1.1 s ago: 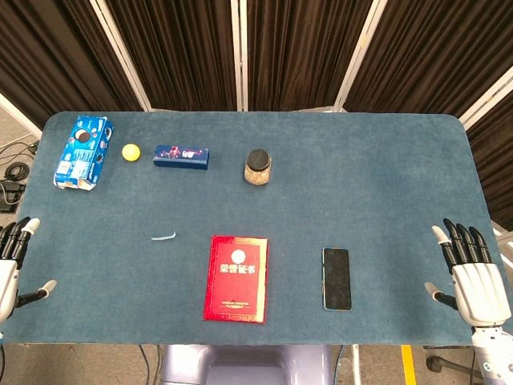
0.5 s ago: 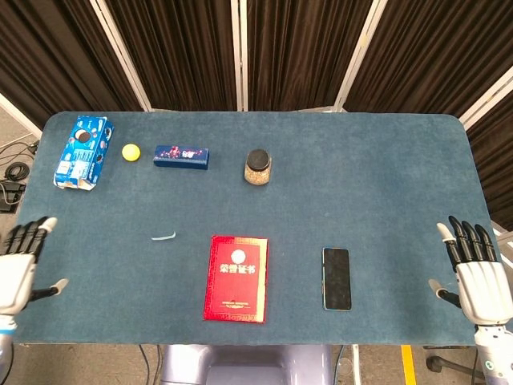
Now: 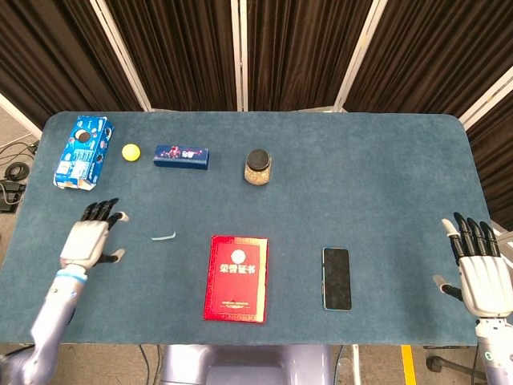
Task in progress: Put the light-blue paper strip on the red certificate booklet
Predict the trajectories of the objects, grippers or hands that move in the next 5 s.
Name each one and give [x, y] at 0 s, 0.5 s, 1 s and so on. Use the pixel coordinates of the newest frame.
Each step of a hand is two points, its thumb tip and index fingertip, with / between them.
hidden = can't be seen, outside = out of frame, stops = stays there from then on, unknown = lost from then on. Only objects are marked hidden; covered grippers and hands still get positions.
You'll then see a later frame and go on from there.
light-blue paper strip: [163, 237] [163, 237] [163, 237] [165, 238] [189, 249] [226, 266] [237, 271] [232, 269] stops
left robot hand: [123, 251]/[127, 219] [144, 237]/[147, 229] [154, 239]/[155, 234] [157, 240]/[158, 236] [183, 248]/[185, 244] [225, 261]/[228, 259] [236, 268]/[240, 265] [238, 262]/[257, 240] [165, 236]/[178, 185] [92, 244]/[82, 183] [79, 246]/[64, 185]
right robot hand: [435, 277]/[444, 221] [438, 275]/[447, 219] [439, 275]/[448, 219] [440, 275]/[449, 219] [442, 274]/[452, 218] [444, 273]/[457, 217] [447, 273]/[460, 217] [447, 273]/[460, 217] [436, 277]/[443, 221] [378, 260]/[367, 226] [303, 257]/[289, 248]

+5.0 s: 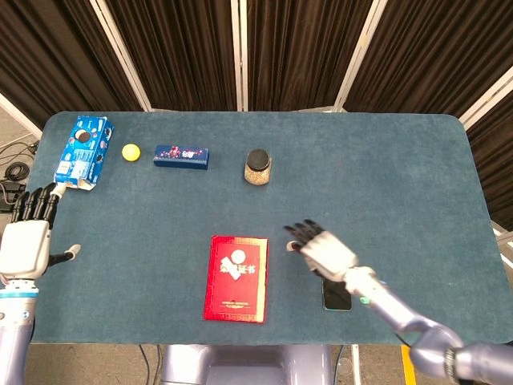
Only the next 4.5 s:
right robot hand: [303, 257]/[289, 248] [243, 272]/[239, 269] [238, 280]/[234, 278] [241, 281]/[237, 278] [238, 282]/[233, 280] [237, 283]/[233, 281] [238, 283]/[234, 281] [245, 278]/[238, 272] [255, 270]/[243, 258] [330, 266]/[316, 222]

